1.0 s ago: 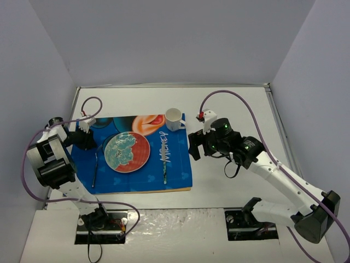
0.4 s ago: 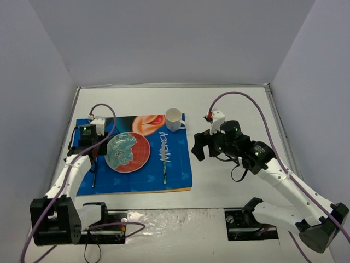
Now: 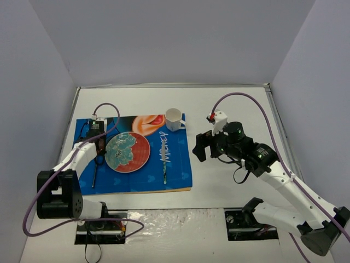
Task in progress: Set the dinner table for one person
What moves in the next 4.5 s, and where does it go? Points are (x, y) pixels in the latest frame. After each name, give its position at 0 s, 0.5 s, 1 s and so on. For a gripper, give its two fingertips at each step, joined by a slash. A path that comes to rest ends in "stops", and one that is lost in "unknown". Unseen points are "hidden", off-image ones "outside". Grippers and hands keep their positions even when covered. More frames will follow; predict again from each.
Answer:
robot's left gripper: (95, 149)/(98, 150) (96, 149)/(97, 149) (94, 150)/(95, 150) (85, 149)/(91, 149) (76, 145)/(88, 144) (49, 141)/(71, 134) (30, 177)/(63, 166) (47, 197)/(78, 190) (45, 199)/(76, 194) (42, 200)/(73, 193)
robot's right gripper: (194, 151)/(209, 142) (194, 151)/(209, 142) (194, 150)/(210, 142) (194, 150)/(210, 142) (195, 149)/(211, 141) (204, 140)/(224, 132) (243, 127)/(268, 128) (259, 135)/(283, 140) (262, 136)/(286, 140) (258, 136)/(282, 139)

